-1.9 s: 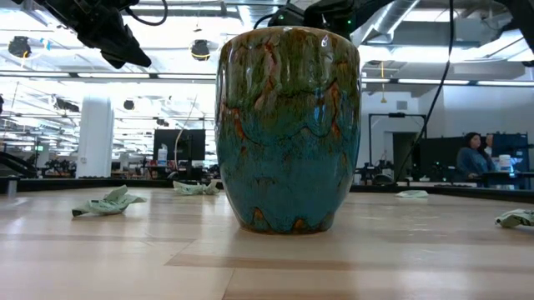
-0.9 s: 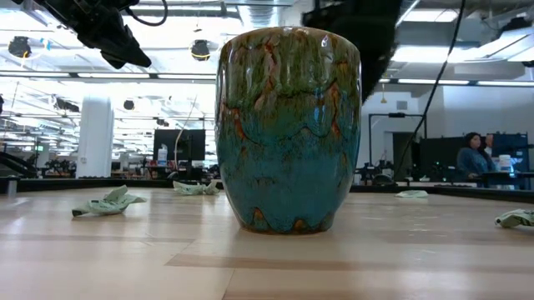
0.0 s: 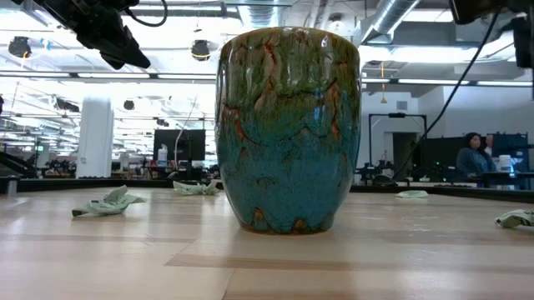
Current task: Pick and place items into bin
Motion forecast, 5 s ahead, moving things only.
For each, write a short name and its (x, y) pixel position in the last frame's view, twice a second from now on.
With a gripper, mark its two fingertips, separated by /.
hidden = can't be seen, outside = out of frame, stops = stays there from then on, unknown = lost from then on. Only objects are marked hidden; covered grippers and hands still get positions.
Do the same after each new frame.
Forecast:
crumpled green paper: (517, 218) (517, 218) (516, 217) (515, 215) (507, 202) (475, 146) (456, 112) hidden hidden hidden hidden
robot's right gripper: outside outside outside (529, 229)/outside (532, 230)/outside (509, 199)/(509, 199) (425, 84)/(425, 84) (318, 60)/(318, 60) (263, 72)/(263, 72) (274, 118)/(274, 118) (262, 136)/(262, 136)

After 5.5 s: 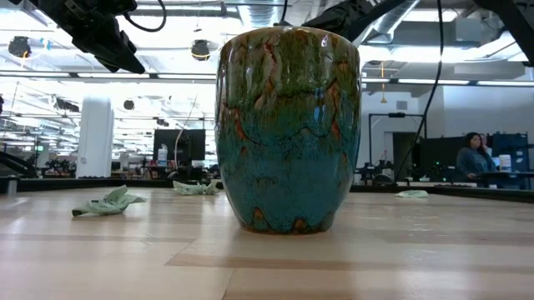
robot's right gripper: (259, 138)/(260, 139) (259, 136)/(262, 139) (289, 127)/(291, 130) (316, 150)/(319, 153) (326, 187)/(331, 189) (320, 191)/(326, 192) (319, 195)/(323, 195) (323, 194)/(323, 194) (327, 167)/(327, 167) (319, 131)/(319, 131) (273, 114)/(273, 114)

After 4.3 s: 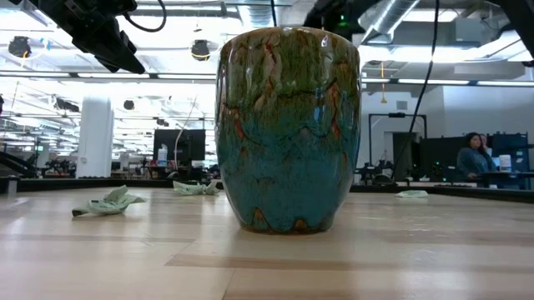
robot's right gripper: (333, 141)/(333, 141) (294, 117)/(294, 117) (273, 118)/(273, 118) (267, 138)/(267, 138) (266, 137)/(267, 138) (287, 139)/(288, 140) (330, 135)/(332, 137) (380, 156)/(386, 158) (408, 183)/(415, 183) (397, 181)/(410, 182) (403, 193)/(424, 193)

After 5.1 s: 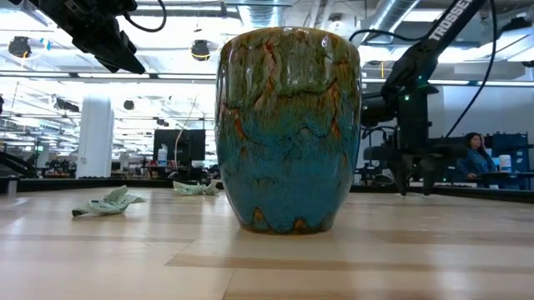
crumpled green paper: (412, 195) (402, 195) (389, 195) (380, 195) (380, 195) (380, 195) (379, 195) (379, 196) (379, 195) (378, 194) hidden
robot's right gripper: (404, 196)/(424, 196) (394, 196)/(408, 196) (392, 196)/(397, 196) (375, 194)/(378, 195) (378, 194)/(379, 194) (363, 179)/(364, 178) (371, 182)/(375, 180) (379, 202)/(381, 198) (377, 201)/(378, 200) (373, 188)/(373, 188) (313, 105)/(313, 105)

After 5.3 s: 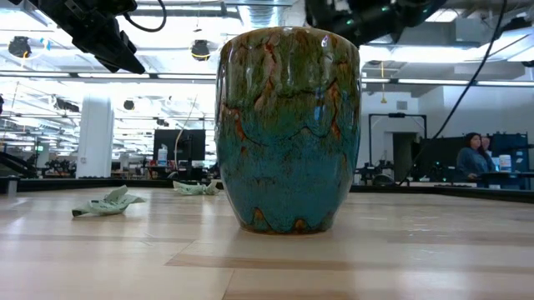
robot's right gripper: (277, 64)/(277, 64) (261, 115)/(261, 115) (263, 126)/(263, 126) (261, 124)/(263, 127) (280, 135)/(281, 137) (322, 149)/(322, 150) (305, 150)/(305, 152) (308, 182)/(309, 183) (291, 176)/(292, 176) (286, 177)/(289, 178) (280, 200)/(285, 202)

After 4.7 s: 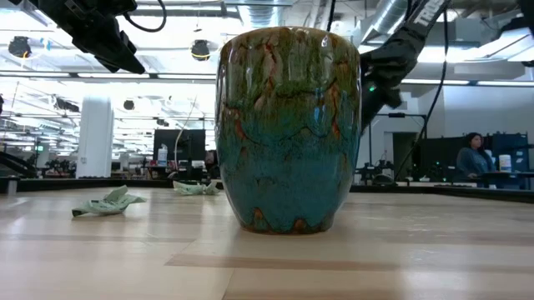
robot's right gripper: (290, 192)/(293, 193) (275, 197)/(280, 198) (285, 203)/(288, 203) (308, 204)/(310, 203) (284, 176)/(284, 176) (275, 167)/(272, 166) (271, 194)/(266, 191) (272, 196)/(269, 195) (268, 192)/(266, 192) (269, 194)/(269, 194) (273, 157)/(273, 157)

